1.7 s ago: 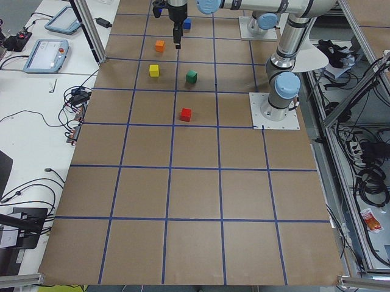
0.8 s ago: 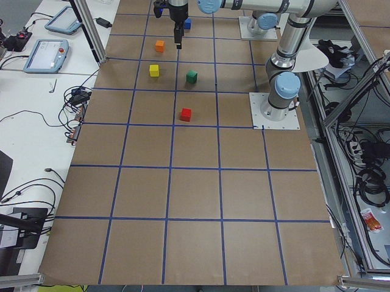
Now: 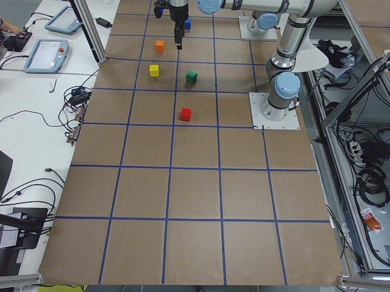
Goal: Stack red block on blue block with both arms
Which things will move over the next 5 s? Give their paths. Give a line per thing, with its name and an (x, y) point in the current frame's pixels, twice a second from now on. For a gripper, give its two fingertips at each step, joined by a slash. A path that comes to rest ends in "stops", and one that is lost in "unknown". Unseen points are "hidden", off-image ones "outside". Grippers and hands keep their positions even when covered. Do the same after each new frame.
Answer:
red block: (186, 114) (186, 114) (186, 114) (186, 114) (186, 114) (186, 114) (185, 114) (180, 102) (176, 80) (177, 57) (176, 57)
robot's left gripper: (181, 49)/(184, 38) (181, 54)/(183, 41) (182, 82)/(183, 69) (187, 106)/(189, 93) (187, 116)/(191, 103) (186, 120)/(190, 108) (185, 121)/(187, 111) (180, 111)/(181, 104) (174, 82)/(175, 75) (177, 62)/(178, 56) (177, 61)/(177, 55)

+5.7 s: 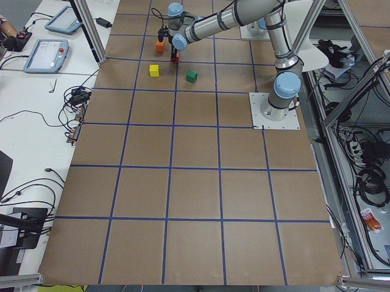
robot's left gripper: (175, 61)/(176, 56) (172, 58)/(173, 48) (169, 54)/(170, 43) (171, 48)/(175, 35) (173, 46)/(177, 34) (176, 46)/(179, 34) (177, 48)/(181, 36) (177, 48)/(181, 35) (175, 48)/(179, 36) stops
robot's right gripper: outside outside (192, 1)/outside (181, 17)/(180, 8) (179, 37)/(175, 28) (181, 50)/(177, 42) (177, 56)/(174, 48) (177, 59)/(173, 51) (177, 60)/(174, 52) (177, 60)/(174, 54) (174, 53)/(172, 48)

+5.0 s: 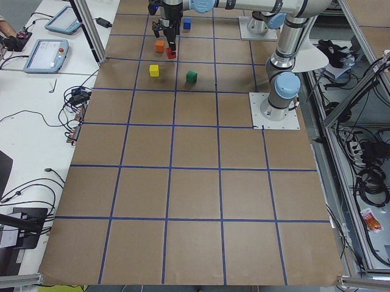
red block: (171, 53) hidden hidden hidden hidden (186, 15) stops
robot's right gripper: (174, 52)/(172, 47) (173, 20)/(173, 15) (179, 6)/(179, 1) (184, 7)/(184, 2) (186, 13)/(186, 8) (187, 15)/(187, 10) (189, 16)/(189, 12) (189, 17)/(189, 12) (189, 17)/(189, 10) (186, 5)/outside outside

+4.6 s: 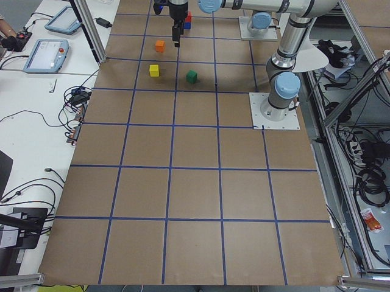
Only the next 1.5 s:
robot's right gripper: (186, 0)/outside outside outside outside

